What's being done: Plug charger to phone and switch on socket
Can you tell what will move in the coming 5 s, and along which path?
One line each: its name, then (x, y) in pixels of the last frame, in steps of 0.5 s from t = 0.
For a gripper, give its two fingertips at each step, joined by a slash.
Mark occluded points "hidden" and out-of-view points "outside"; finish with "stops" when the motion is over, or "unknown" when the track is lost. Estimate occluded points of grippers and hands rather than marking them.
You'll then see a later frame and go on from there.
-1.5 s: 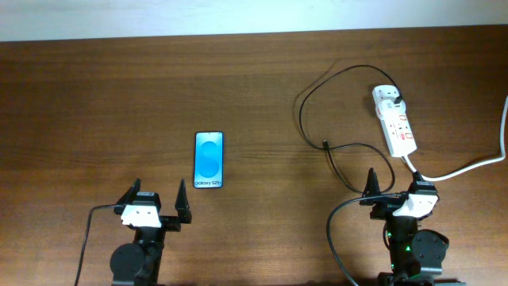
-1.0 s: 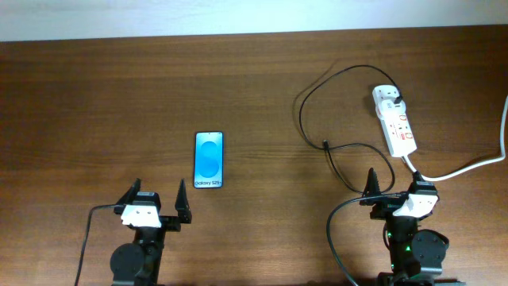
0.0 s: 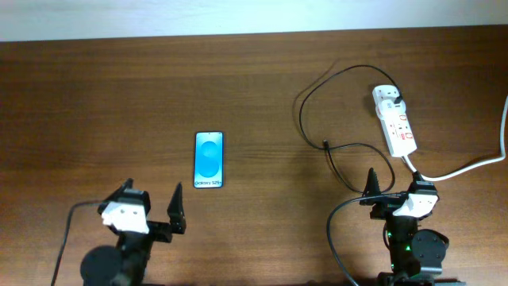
blue-screen Galaxy phone: (209, 160) (209, 160) (209, 160) (208, 162) (208, 164) (208, 161) (204, 151) (205, 158) (213, 163) (227, 169) (226, 167)
robot's left gripper: (132, 180)/(179, 184) (168, 137)/(206, 137) (187, 163)/(222, 162) (195, 160)/(230, 160) (196, 164)/(220, 163) (196, 166)/(222, 163) (185, 157)/(215, 151) (190, 166)/(217, 151) (208, 177)/(230, 156) (221, 180)/(243, 160) (221, 177)/(242, 157)
robot's right gripper: (372, 170)/(414, 173) (372, 170)/(414, 173) (372, 170)/(414, 173) (372, 170)/(414, 173) (372, 170)/(414, 173) (372, 170)/(414, 173) (372, 170)/(414, 173) (372, 170)/(414, 173) (335, 187)/(359, 177) (314, 226)/(320, 209) (330, 185)/(334, 185)

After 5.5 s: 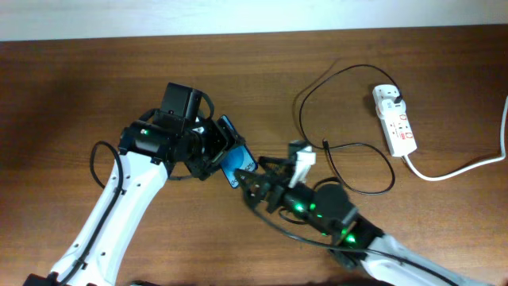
robot's left gripper: (222, 163)/(242, 142) (221, 162)/(240, 141) (219, 162)/(239, 140) (224, 162)/(244, 142) (222, 162)/(246, 137) (166, 179)/(206, 161) (205, 190)/(219, 154) (225, 162)/(230, 141) (230, 157)/(233, 146) (232, 151)/(233, 146) (232, 151)/(233, 147)
robot's right gripper: (237, 171)/(260, 159) (229, 164)/(241, 160) (231, 162)/(240, 160) (234, 159)/(237, 159) (236, 157)/(236, 158) (245, 159)/(245, 159) (244, 164)/(244, 164) (244, 164)/(244, 165) (244, 161)/(244, 161) (245, 158)/(245, 158) (245, 157)/(245, 159)

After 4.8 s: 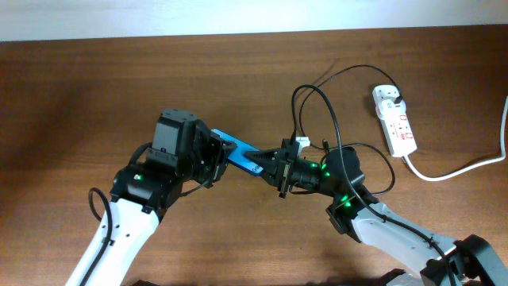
blue-screen Galaxy phone: (233, 152) (232, 154) (211, 163) (207, 165) (209, 164) (210, 164) (196, 163) (196, 153) (200, 159) (198, 167) (197, 169)
black charger cable: (343, 131) (343, 131) (343, 131) (343, 131) (343, 132) (337, 141) (334, 144) (327, 148) (323, 146) (313, 142) (308, 142)
robot's left gripper: (232, 151)/(233, 146) (226, 148)/(226, 147) (202, 153)/(203, 153) (209, 158)/(210, 157) (210, 157)/(211, 156) (212, 157)/(212, 157) (204, 155)/(204, 155) (189, 143)/(190, 143) (199, 156)/(199, 156) (193, 163)/(194, 163) (195, 165)/(195, 165)
robot's right gripper: (245, 158)/(245, 158) (245, 154)/(243, 169) (250, 165)/(269, 170) (318, 143)/(347, 142) (325, 155)/(332, 155) (289, 193)/(300, 189) (288, 186)/(298, 180) (279, 188)/(279, 188) (276, 191)/(277, 190) (243, 192)/(243, 191) (234, 193)/(234, 193)

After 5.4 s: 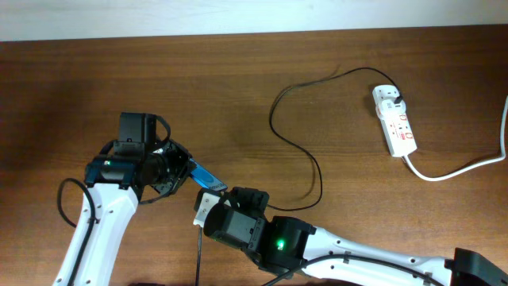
blue-screen Galaxy phone: (197, 171) (189, 175) (180, 180) (190, 152) (194, 137) (194, 136) (199, 131) (227, 112) (235, 108) stops
black charger cable: (306, 142) (308, 147) (310, 153) (309, 154) (309, 154) (307, 155) (318, 159) (306, 150) (301, 145) stops
robot's left gripper: (193, 167)/(193, 166) (190, 170)/(190, 169) (176, 176)/(177, 175) (183, 144)/(183, 144) (197, 128)/(197, 128) (197, 128)/(197, 128) (199, 128)/(199, 128) (235, 106)/(235, 106) (239, 101)/(239, 101) stops
robot's right gripper: (232, 193)/(233, 193) (230, 192)/(230, 192) (254, 194)/(255, 193) (242, 183)/(270, 179) (251, 213)/(269, 206) (239, 217)/(242, 215) (254, 215)/(254, 215) (268, 183)/(268, 183) (253, 164)/(253, 164) stops

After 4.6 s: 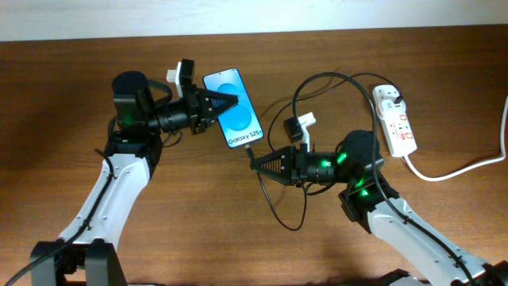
robot's left gripper: (237, 100)/(237, 100) (237, 100)/(237, 100) (237, 101)/(237, 101) (237, 101)/(237, 101) (234, 99)/(234, 99) (235, 100)/(235, 100) (234, 100)/(234, 100) (238, 100)/(238, 100) (239, 100)/(239, 100) (260, 117)/(260, 117) (236, 102)/(236, 102)
robot's right gripper: (252, 165)/(252, 165) (254, 165)/(254, 165) (253, 165)/(253, 165) (251, 165)/(251, 165) (252, 168)/(252, 168) (252, 164)/(252, 164) (252, 163)/(252, 163) (252, 162)/(252, 163) (250, 162)/(250, 162) (257, 149)/(257, 149) (246, 161)/(246, 162)

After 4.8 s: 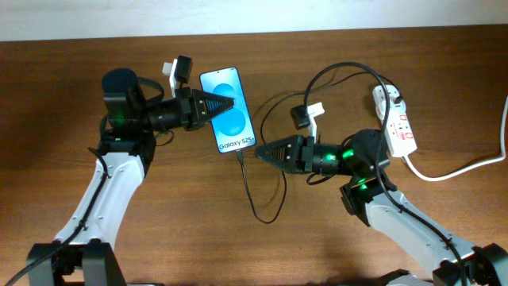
blue-screen Galaxy phone: (228, 110) (232, 111) (234, 112) (230, 114) (227, 116) (217, 123) (225, 140) (235, 154) (232, 156) (231, 155) (229, 153)
black charger cable: (291, 142) (294, 144) (295, 145) (294, 145) (292, 146) (289, 147) (296, 154) (301, 158) stops
robot's left gripper: (233, 102)/(233, 102) (240, 103)/(240, 103) (239, 106)/(239, 106) (244, 113)/(244, 113) (232, 111)/(232, 111) (220, 115)/(220, 115) (224, 135)/(224, 135) (236, 146)/(238, 145) (234, 152)/(241, 148) (227, 155)/(240, 148) (218, 151)/(232, 144)
robot's right gripper: (257, 151)/(257, 152) (242, 163)/(242, 164) (241, 165)/(241, 165) (240, 172)/(240, 172) (239, 163)/(240, 163) (257, 148)/(259, 149) (288, 169)/(299, 174) (300, 195)/(313, 200) (298, 206)/(312, 211) (300, 208)/(317, 213) (299, 208)/(318, 213)

